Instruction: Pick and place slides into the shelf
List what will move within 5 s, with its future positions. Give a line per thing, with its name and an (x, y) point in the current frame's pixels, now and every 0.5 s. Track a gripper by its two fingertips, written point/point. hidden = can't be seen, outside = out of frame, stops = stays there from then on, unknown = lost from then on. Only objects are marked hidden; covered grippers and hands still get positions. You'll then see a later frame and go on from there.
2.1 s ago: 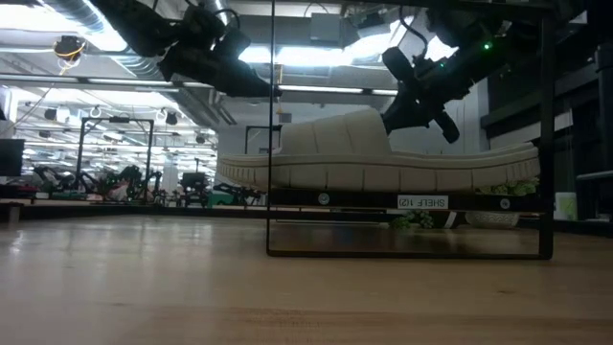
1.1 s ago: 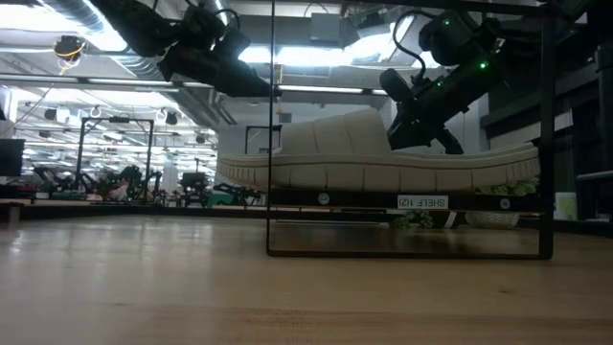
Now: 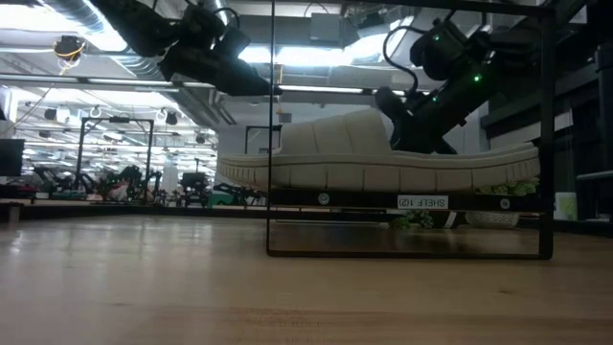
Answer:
robot's left gripper: (282, 92)/(280, 92) (282, 91)/(280, 91) (282, 92)/(280, 91) (282, 92)/(280, 91) (282, 92)/(280, 92) (282, 91)/(280, 91) (282, 91)/(280, 91) (284, 90)/(282, 89) (292, 86)/(289, 85) (293, 86)/(293, 85) (253, 55)/(253, 55)
robot's right gripper: (381, 167)/(384, 170) (384, 173)/(388, 175) (387, 177)/(394, 181) (383, 172)/(391, 177) (377, 168)/(394, 178) (378, 164)/(395, 173) (385, 152)/(401, 158) (391, 120)/(392, 121) (402, 100)/(402, 100) (406, 92)/(406, 92) (405, 89)/(405, 89)

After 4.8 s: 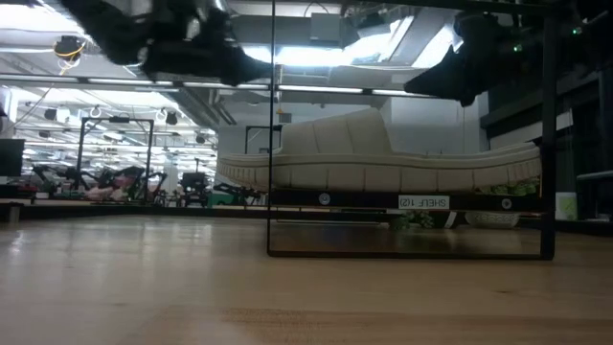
robot's left gripper: (283, 71)/(283, 71) (219, 25)/(219, 25) (191, 42)/(191, 42) (190, 80)/(190, 80) (186, 106)/(186, 106) (186, 106)/(186, 106) (186, 113)/(186, 113) stops
robot's right gripper: (406, 93)/(406, 93) (405, 87)/(405, 88) (404, 86)/(405, 87) (402, 67)/(402, 67) (403, 55)/(403, 56) (465, 22)/(465, 22) (480, 60)/(480, 60) (485, 72)/(485, 72) (487, 81)/(486, 81) (489, 97)/(486, 99) (513, 58)/(508, 60)

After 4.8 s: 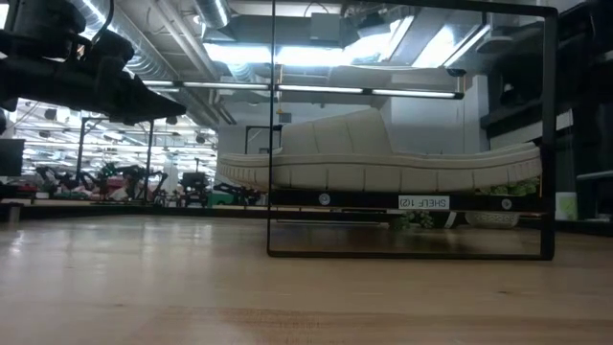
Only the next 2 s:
robot's right gripper: (501, 69)/(497, 71) (524, 55)/(518, 57) (519, 68)/(514, 70) stops

